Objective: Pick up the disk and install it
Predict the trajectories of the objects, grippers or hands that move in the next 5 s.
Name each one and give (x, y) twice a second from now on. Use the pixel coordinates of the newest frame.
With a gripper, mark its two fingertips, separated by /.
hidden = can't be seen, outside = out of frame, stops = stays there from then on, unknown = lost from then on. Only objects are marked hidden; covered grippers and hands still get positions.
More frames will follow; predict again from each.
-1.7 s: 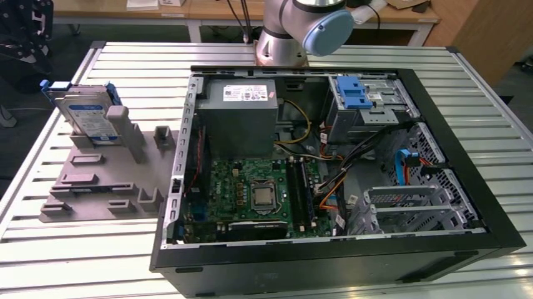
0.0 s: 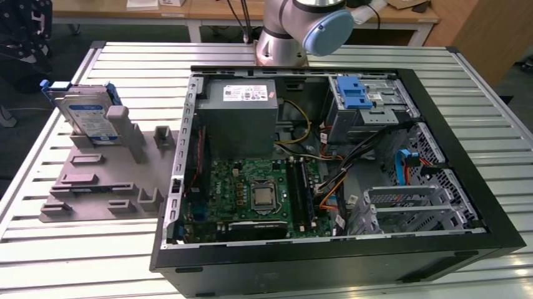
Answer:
black robot gripper: (43, 75)/(52, 56) (41, 77)/(52, 56) (39, 78)/(52, 55) (38, 79)/(52, 55) (37, 79)/(52, 55) (37, 81)/(53, 56) (40, 85)/(56, 61) (42, 90)/(60, 66) (46, 93)/(63, 70) (48, 95)/(64, 73) (49, 95)/(65, 74)

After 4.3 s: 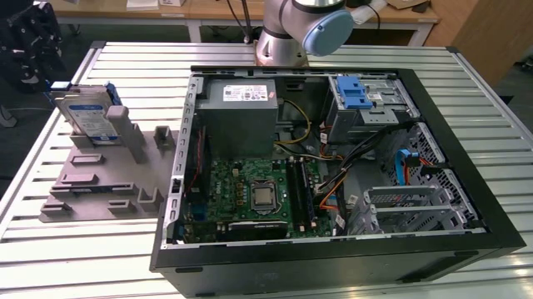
black robot gripper: (47, 95)/(64, 72) (48, 95)/(65, 73) (50, 96)/(67, 75) (52, 99)/(69, 78) (55, 101)/(71, 81) (57, 102)/(74, 83) (59, 102)/(73, 84) (60, 102)/(72, 85) stops

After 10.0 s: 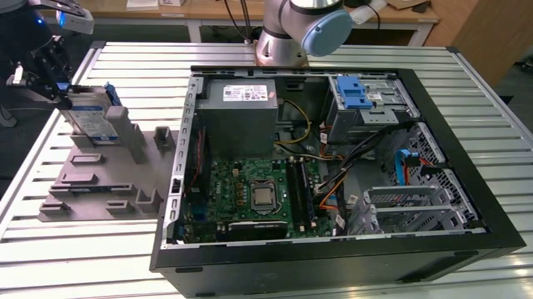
hard disk in blue caddy: (88, 115) (89, 115) (89, 115) (89, 115) (89, 115) (89, 115) (89, 112) (88, 109) (86, 105) stops
black robot gripper: (67, 108)/(71, 96) (67, 108)/(71, 96) (67, 108)/(71, 96) (67, 108)/(71, 96) (67, 108)/(71, 96) (67, 108)/(71, 96) (66, 106)/(69, 94) (64, 102)/(67, 90) (61, 98)/(64, 86) (58, 94)/(62, 82) (58, 93)/(61, 82)

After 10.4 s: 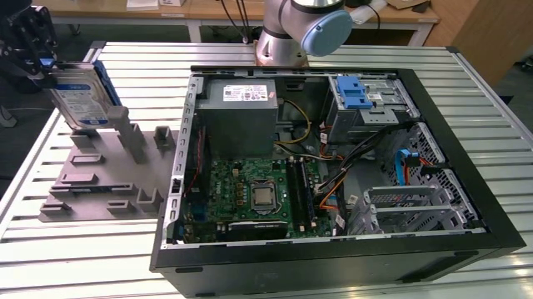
hard disk in blue caddy: (82, 96) (82, 95) (82, 94) (82, 93) (81, 92) (80, 91) (80, 89) (80, 88) stops
black robot gripper: (52, 86)/(56, 75) (52, 86)/(55, 74) (51, 85)/(55, 73) (51, 85)/(54, 73) (50, 84)/(54, 72) (49, 82)/(52, 70) (47, 80)/(51, 68) (46, 78)/(50, 67) (45, 77)/(49, 65) stops

